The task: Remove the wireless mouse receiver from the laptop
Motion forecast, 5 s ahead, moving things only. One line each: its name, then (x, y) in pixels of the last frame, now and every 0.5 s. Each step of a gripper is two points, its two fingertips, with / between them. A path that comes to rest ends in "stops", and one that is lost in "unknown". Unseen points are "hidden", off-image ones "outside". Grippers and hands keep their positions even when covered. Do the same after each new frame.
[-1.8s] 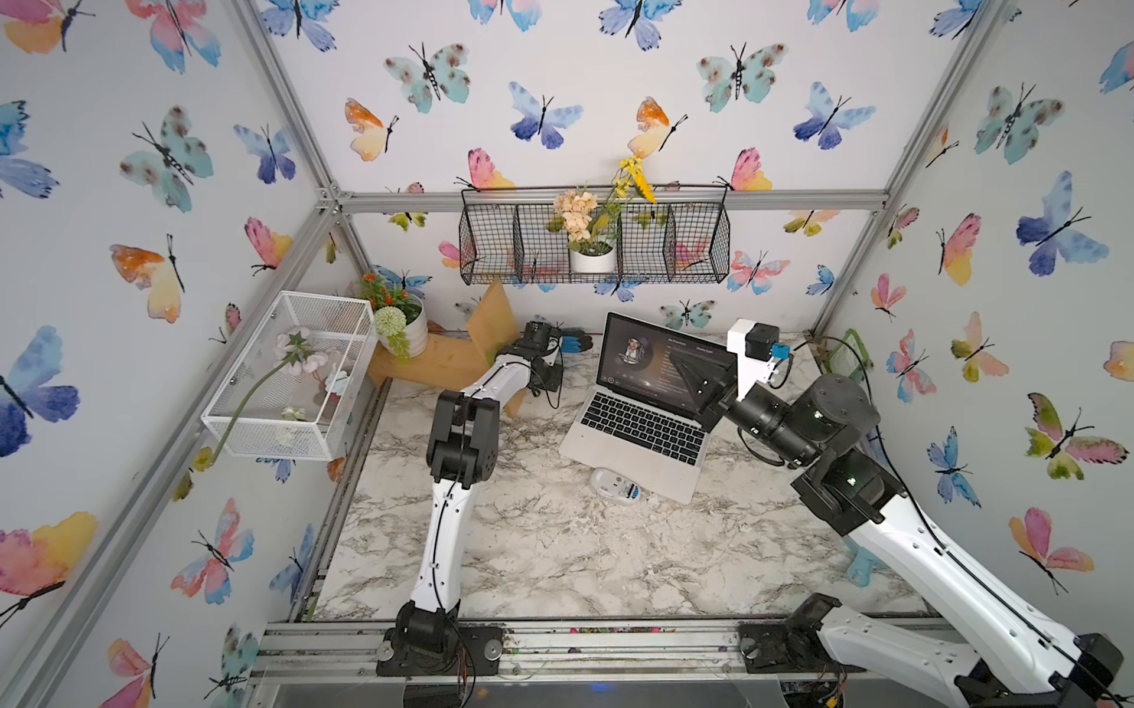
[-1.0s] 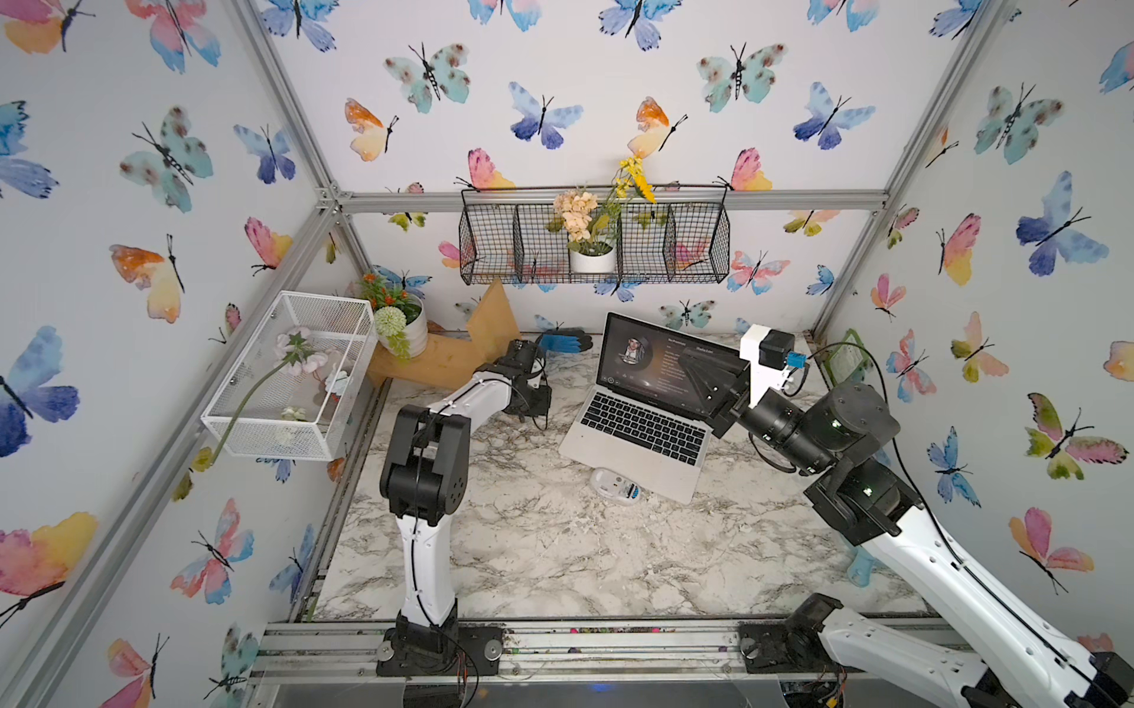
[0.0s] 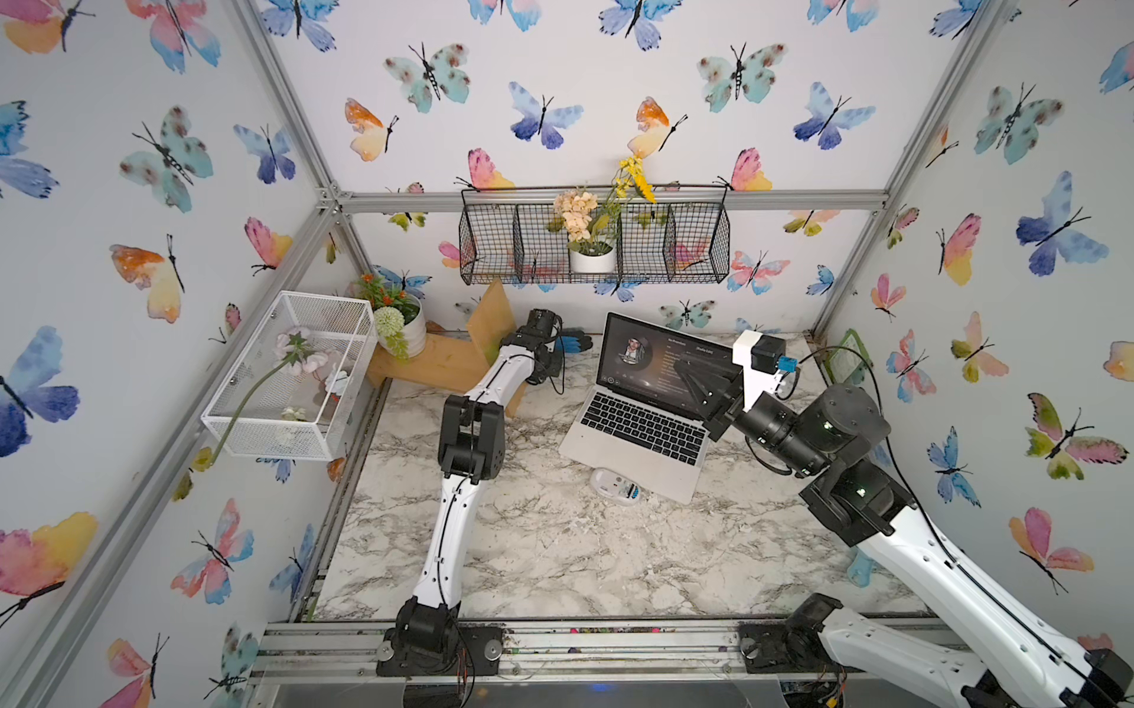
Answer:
small USB mouse receiver: hidden hidden (559, 402) (550, 436) (532, 446) hidden hidden (526, 450) (526, 450) (526, 450) hidden
robot's left gripper: (543, 363)/(543, 364) (543, 370)/(544, 370) (537, 383)/(538, 383) (536, 428)/(536, 428) (519, 442)/(519, 442) (456, 451)/(463, 446) (451, 443)/(460, 436) (453, 443)/(463, 436) (461, 450)/(476, 440) stops
robot's right gripper: (676, 362)/(682, 356) (674, 364)/(681, 357) (685, 367)/(691, 358) (691, 368)/(699, 358) (624, 381)/(632, 373) (551, 442)/(562, 426) (531, 475)/(524, 444) (539, 462)/(529, 426) (525, 463)/(522, 431) (522, 467)/(522, 444) (528, 476)/(525, 459)

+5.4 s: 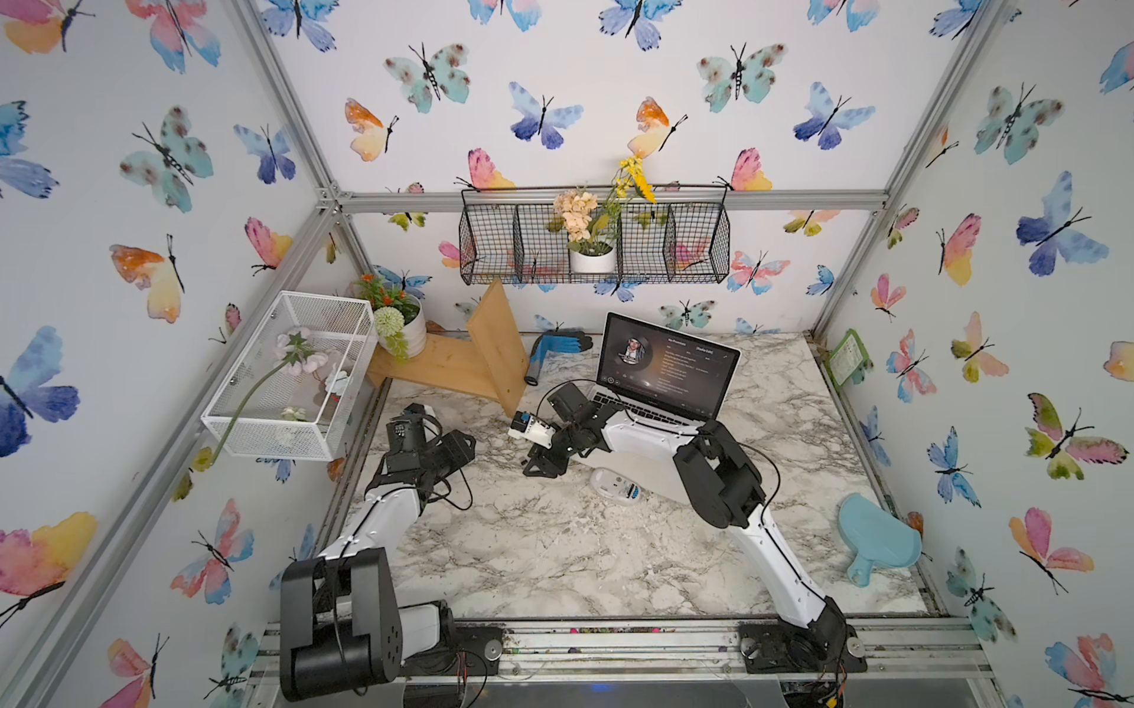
robot's left gripper: (460, 449)/(475, 439) (457, 442)/(473, 432) (457, 447)/(473, 437) (458, 449)/(473, 439) (458, 450)/(473, 440) (458, 450)/(473, 440) (456, 450)/(472, 440) (474, 448)/(487, 440) (525, 452)/(533, 442) (564, 456)/(568, 448) (576, 464)/(578, 459)
robot's right gripper: (525, 473)/(530, 456) (515, 470)/(532, 460) (522, 467)/(538, 459) (518, 465)/(531, 459) (519, 463)/(527, 459) (519, 465)/(525, 461) (523, 476)/(528, 471) (543, 480)/(545, 473) (578, 475)/(580, 466) stops

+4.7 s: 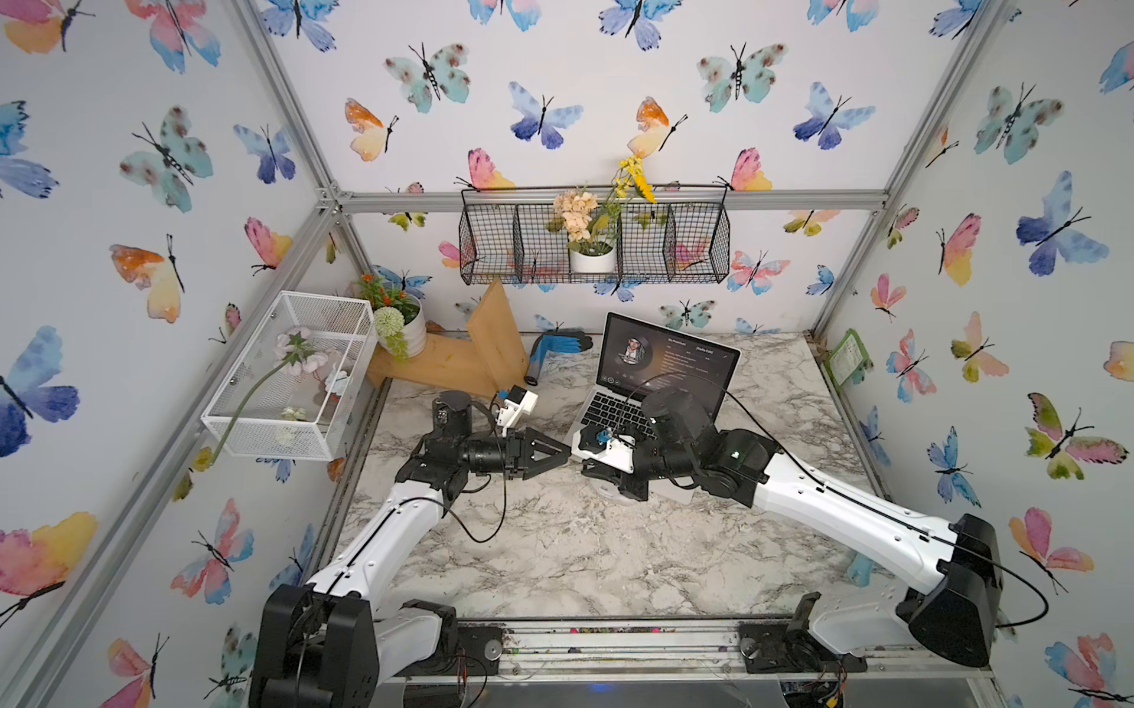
small USB mouse receiver: hidden hidden (590, 460) (590, 459) (590, 458) (590, 458) (590, 458) (587, 453) (588, 444) stops
robot's left gripper: (567, 458)/(571, 451) (580, 465)/(582, 461) (583, 462)/(585, 459) (585, 464)/(586, 462) (586, 461)/(586, 461) (586, 460)/(586, 460) (587, 460)/(587, 459) (583, 457)/(583, 456) (582, 445)/(582, 445) stops
robot's right gripper: (584, 473)/(585, 463) (584, 471)/(585, 461) (587, 466)/(588, 457) (589, 463)/(590, 454) (590, 462)/(591, 452) (589, 461)/(591, 452) (589, 466)/(592, 443) (598, 463)/(605, 428) (639, 409)/(645, 408) (598, 434)/(598, 432) (591, 431)/(590, 430)

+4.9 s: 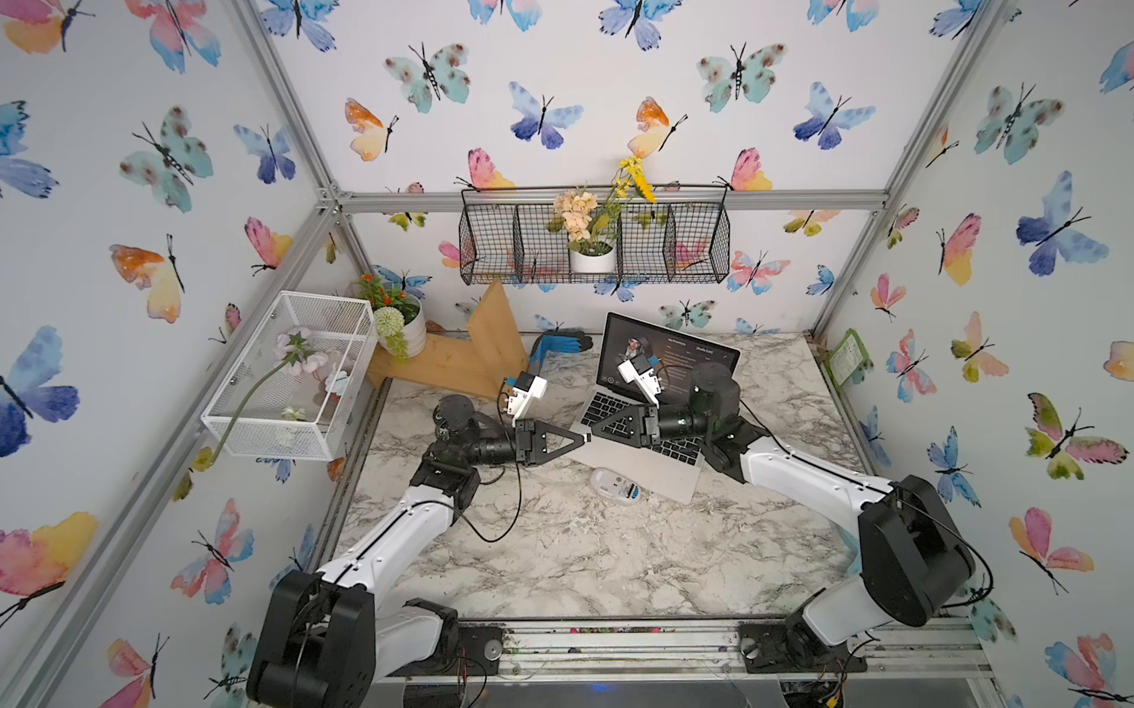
robot's left gripper: (582, 440)/(582, 440) (581, 441)/(582, 440) (580, 444)/(580, 444) (580, 444)/(580, 443) (579, 443)/(579, 443) (578, 441)/(578, 441) (577, 441)/(577, 441) (576, 440)/(576, 440) (574, 440)/(575, 439) (567, 437)/(572, 433) (562, 457)/(580, 451)
robot's right gripper: (593, 431)/(592, 430) (584, 434)/(584, 434) (585, 440)/(585, 439) (584, 442)/(584, 442) (583, 440)/(583, 440) (582, 438)/(582, 439) (580, 437)/(581, 439) (579, 440)/(579, 441) (578, 440)/(579, 441) (578, 443)/(579, 443) (652, 435)/(654, 436)

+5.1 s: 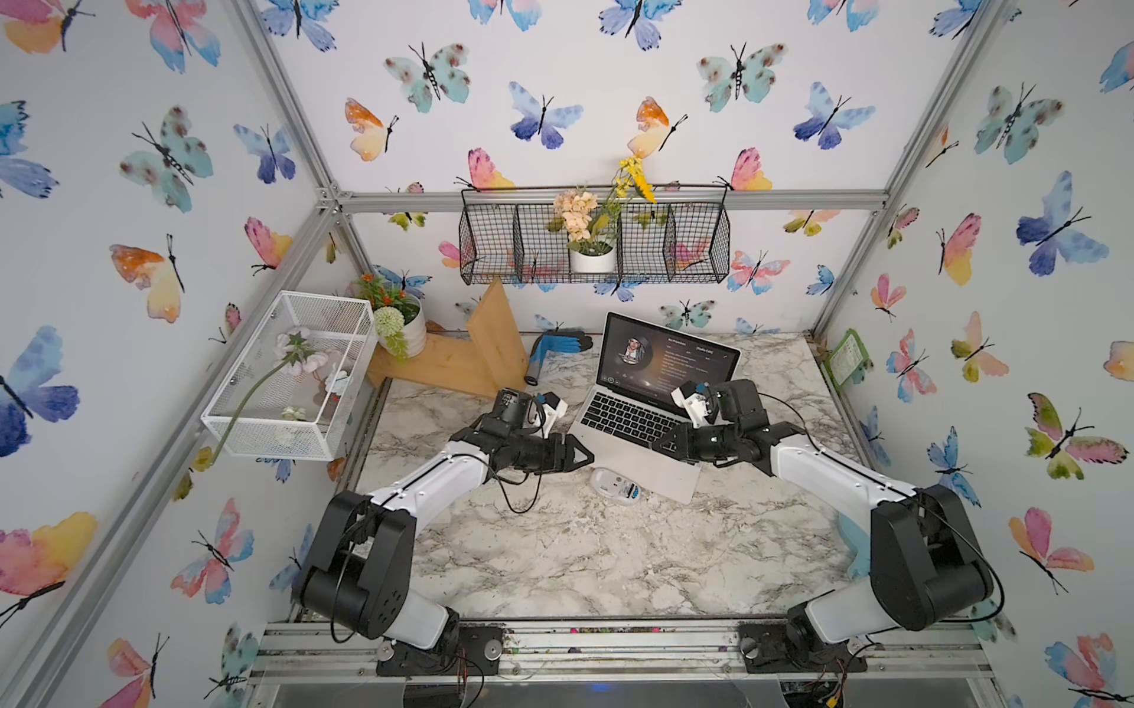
robot's left gripper: (571, 461)/(592, 457) (572, 486)/(595, 494) (578, 460)/(586, 462) (601, 457)/(602, 458) (596, 481)/(597, 481) (602, 474)/(602, 475) (602, 506)/(602, 506) (627, 502)/(628, 502) (608, 524)/(609, 524) (592, 506)/(592, 506) (571, 478)/(580, 479)
robot's right gripper: (654, 446)/(656, 446) (638, 460)/(640, 459) (626, 460)/(629, 458) (673, 423)/(677, 422) (673, 414)/(677, 413) (667, 420)/(670, 419) (663, 433)/(667, 432) (660, 435)/(664, 434) (643, 468)/(646, 467) (648, 492)/(650, 491) (640, 480)/(642, 479)

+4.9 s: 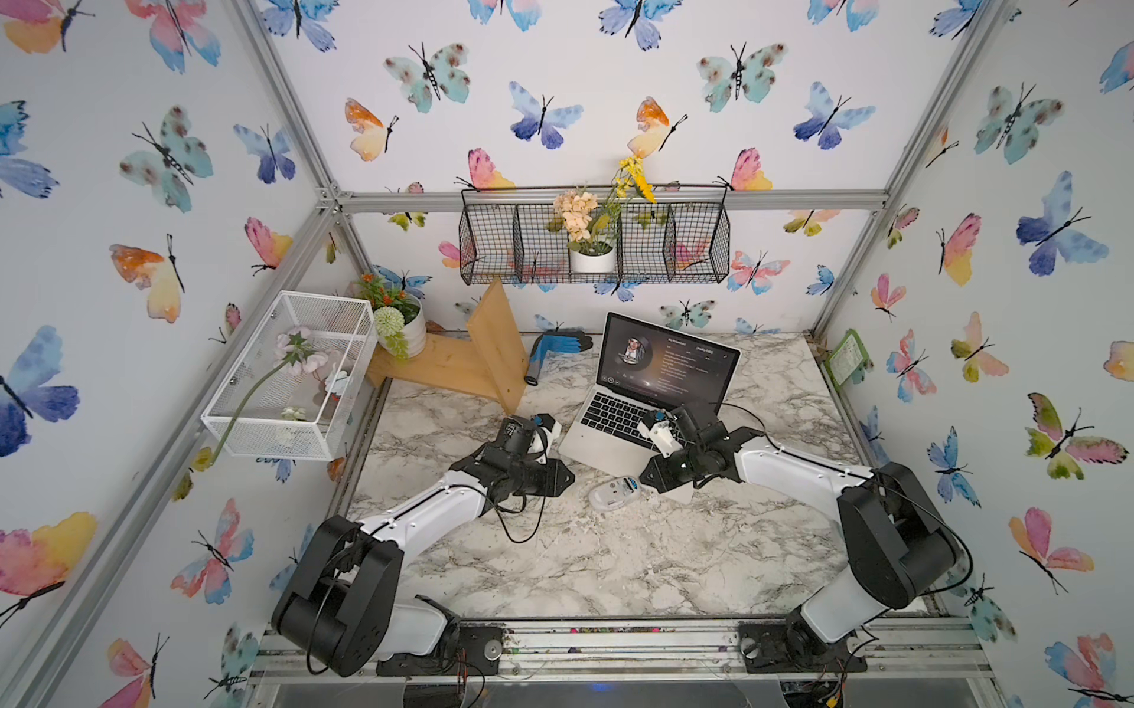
robot's right gripper: (641, 480)/(644, 479) (612, 475)/(613, 472) (612, 498)/(612, 495) (612, 489)/(611, 486) (612, 488)/(611, 485) (611, 500)/(611, 497) stops

